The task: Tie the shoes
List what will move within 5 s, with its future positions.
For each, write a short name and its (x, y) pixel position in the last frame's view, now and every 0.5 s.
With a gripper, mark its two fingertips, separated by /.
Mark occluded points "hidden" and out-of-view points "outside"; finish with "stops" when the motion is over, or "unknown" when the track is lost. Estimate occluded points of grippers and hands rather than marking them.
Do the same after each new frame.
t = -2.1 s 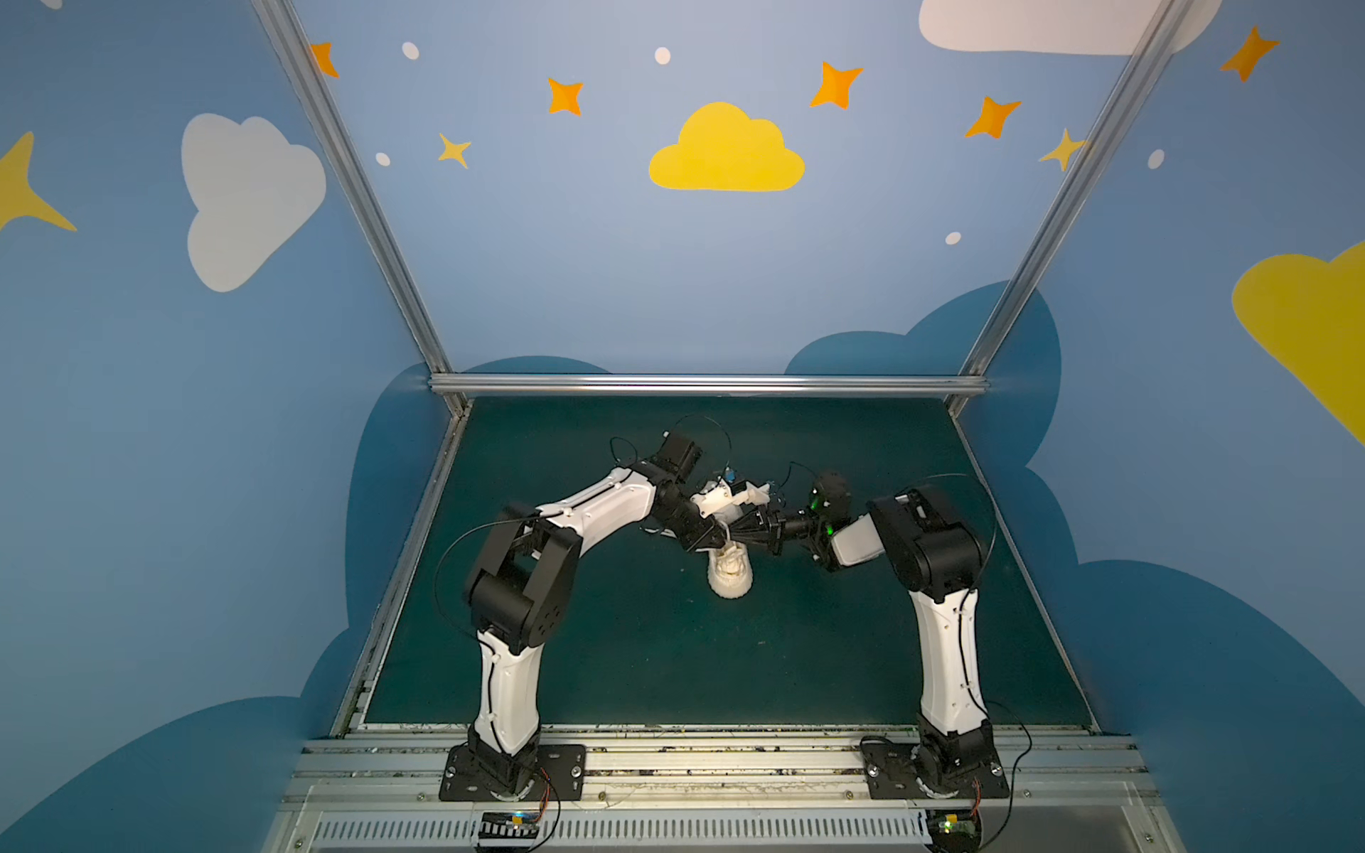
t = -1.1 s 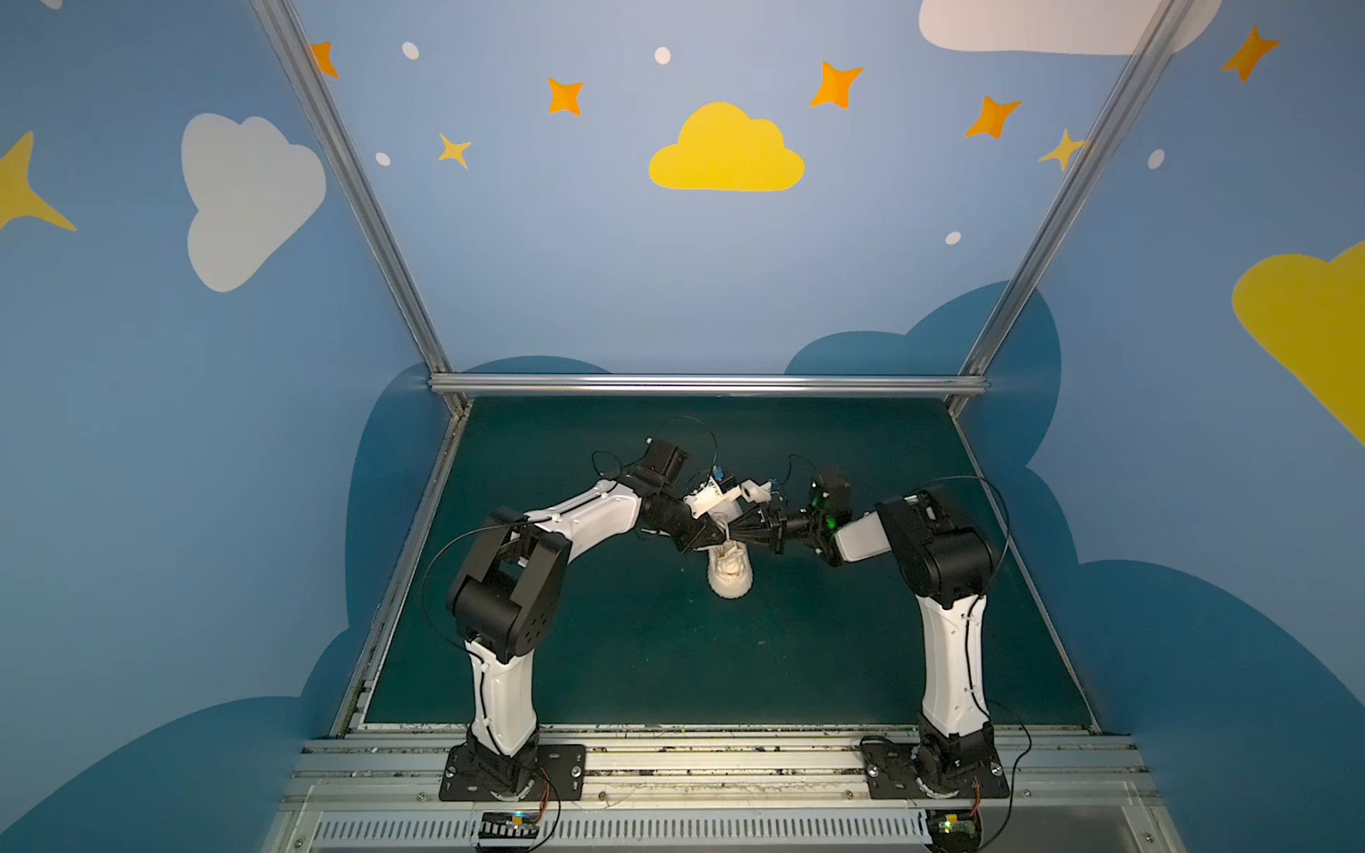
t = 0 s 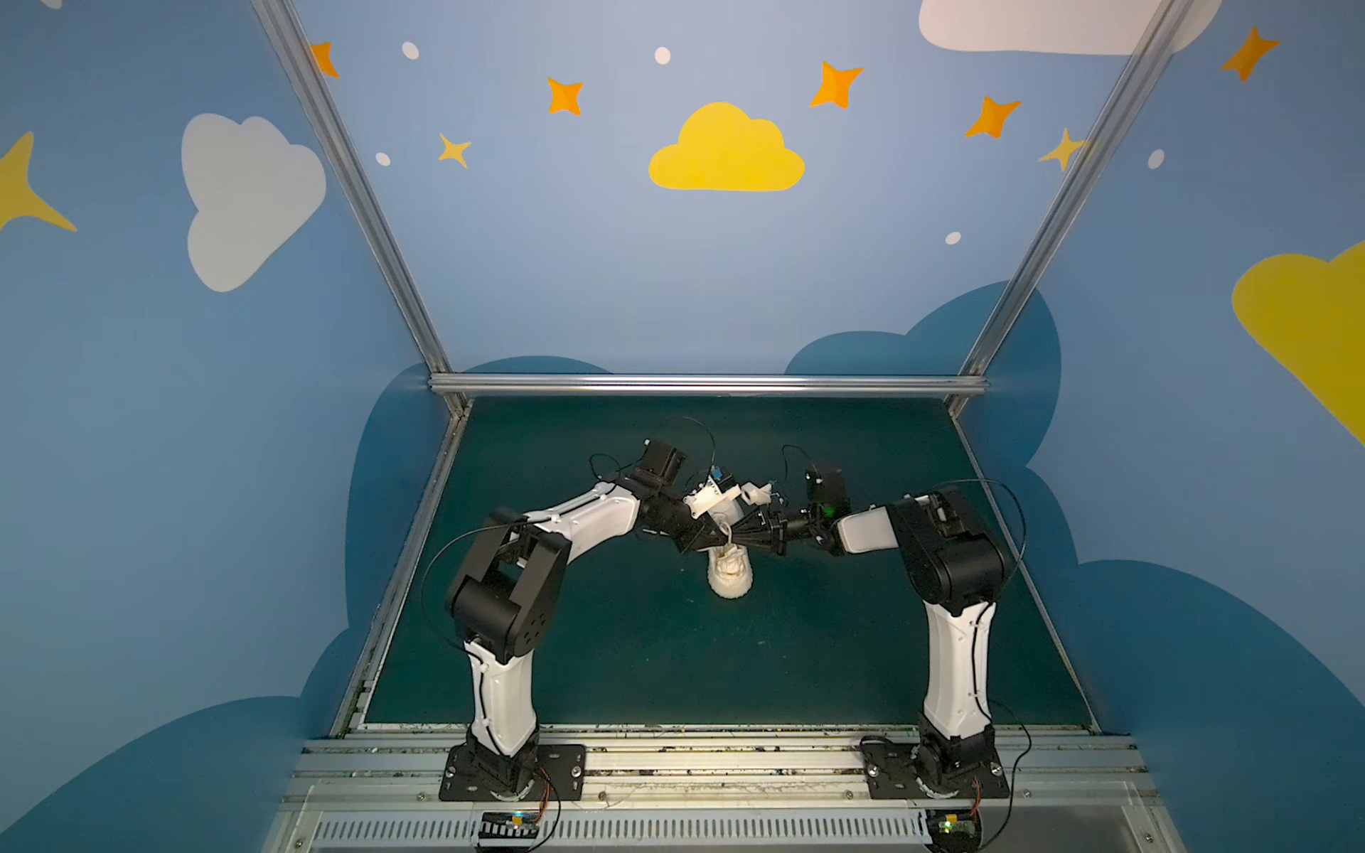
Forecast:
left gripper: (729, 540)/(721, 544) (727, 537)/(721, 542) (723, 535)/(717, 542) (717, 537)/(711, 544) (722, 526)/(716, 535) (726, 520)/(720, 527) (729, 510)/(725, 514) stops

